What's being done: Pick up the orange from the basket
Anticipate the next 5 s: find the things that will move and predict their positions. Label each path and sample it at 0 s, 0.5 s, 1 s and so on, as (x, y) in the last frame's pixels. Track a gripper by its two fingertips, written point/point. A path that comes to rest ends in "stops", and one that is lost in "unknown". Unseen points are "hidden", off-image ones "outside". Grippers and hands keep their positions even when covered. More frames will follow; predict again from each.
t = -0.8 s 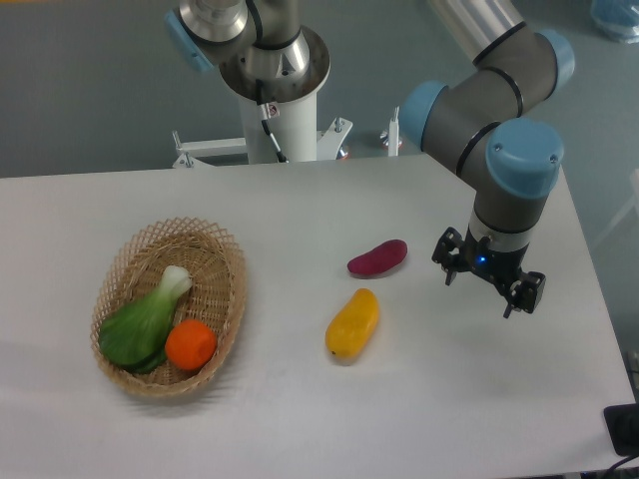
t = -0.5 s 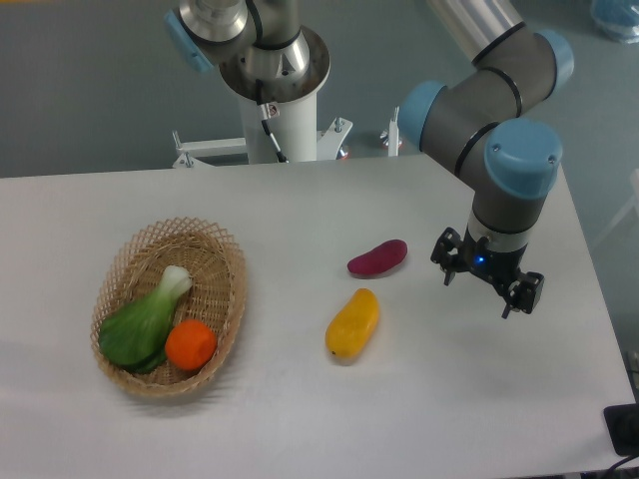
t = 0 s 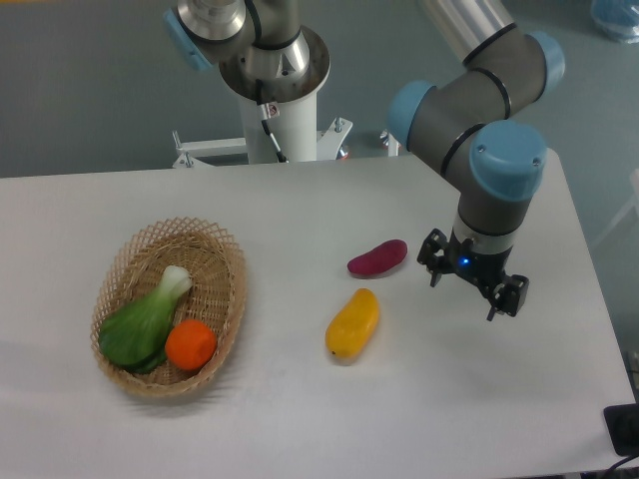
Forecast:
orange: (191, 345) (191, 345) (191, 345) (191, 345) (191, 345) (191, 345) (191, 345) (189, 345) (204, 347) (239, 354) (316, 347)
gripper: (491, 315)/(438, 284) (444, 327)/(390, 299) (369, 350)/(312, 329) (267, 361)/(216, 333) (224, 356)/(178, 325) (206, 348)/(163, 317) (207, 353)/(164, 324) (197, 349)/(177, 337) (198, 345)/(177, 332) (247, 354)/(223, 343) (321, 349)/(295, 339)

